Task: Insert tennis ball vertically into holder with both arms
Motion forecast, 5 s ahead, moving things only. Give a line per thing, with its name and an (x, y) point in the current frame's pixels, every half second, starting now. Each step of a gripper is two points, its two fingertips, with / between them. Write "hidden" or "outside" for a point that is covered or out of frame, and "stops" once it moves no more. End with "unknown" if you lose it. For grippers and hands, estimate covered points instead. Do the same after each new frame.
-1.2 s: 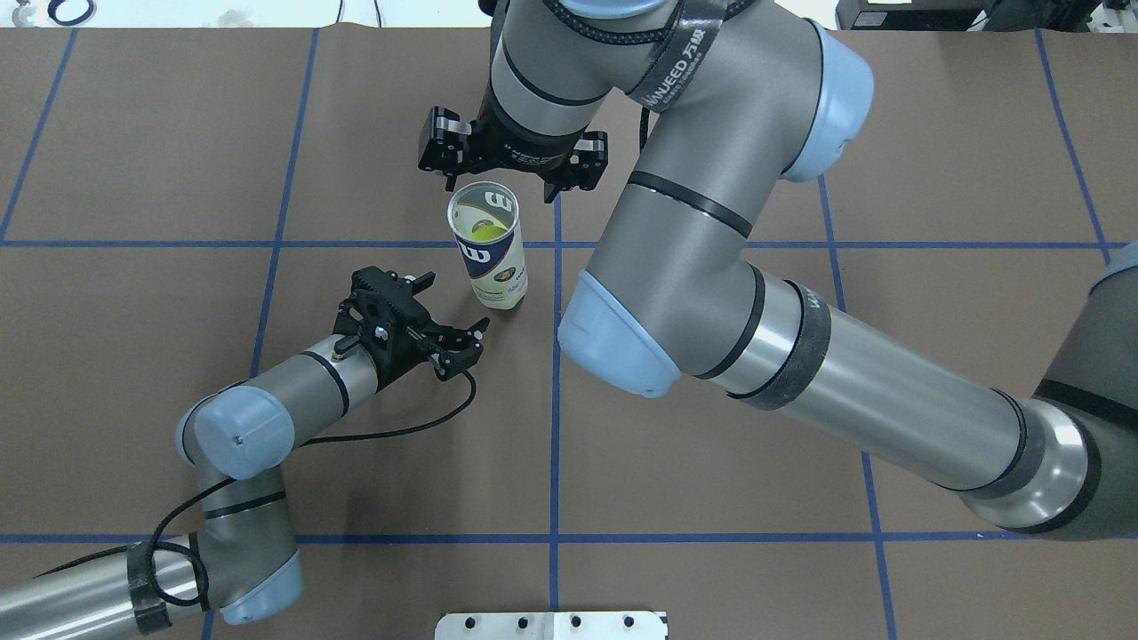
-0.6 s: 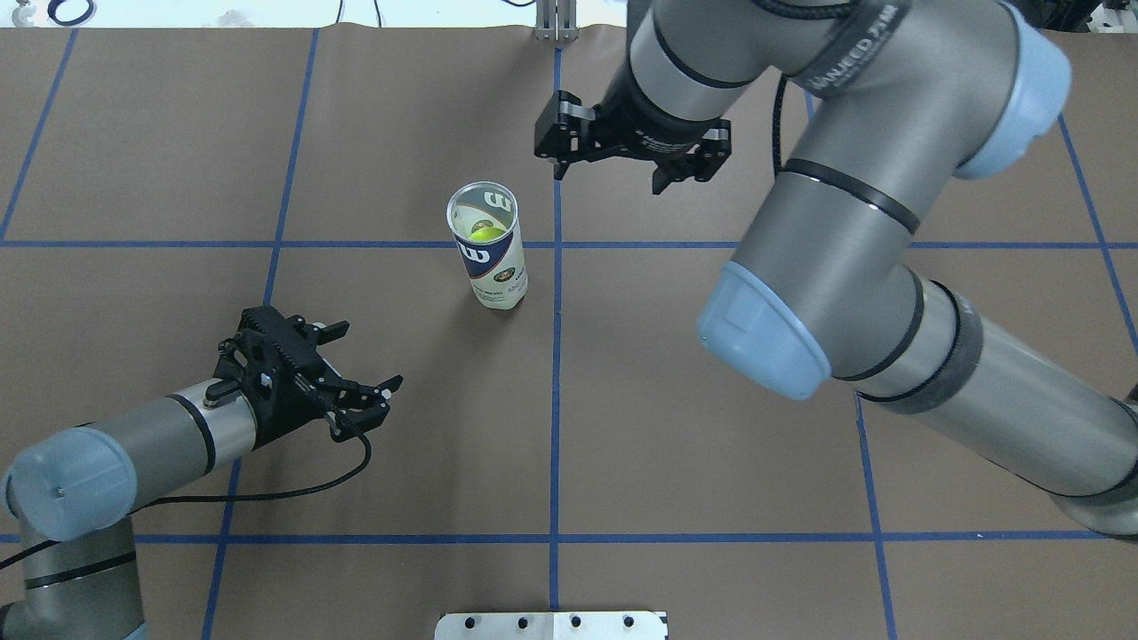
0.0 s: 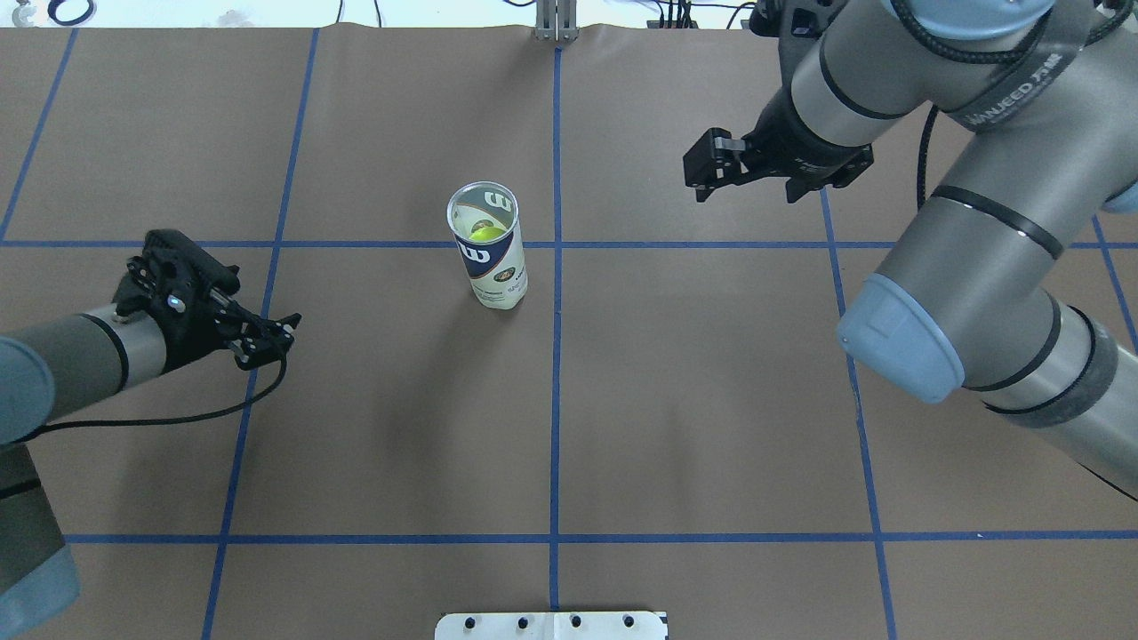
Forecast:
robot's left gripper: (173, 234)/(236, 275) outside/(46, 161) outside outside outside outside outside outside outside outside outside
robot's right gripper: (752, 198)/(832, 192) (911, 162)/(984, 144) (1058, 117)/(1134, 104) (1117, 150)/outside (1124, 185)/outside (1119, 200)/outside (1122, 202)/outside outside outside outside outside

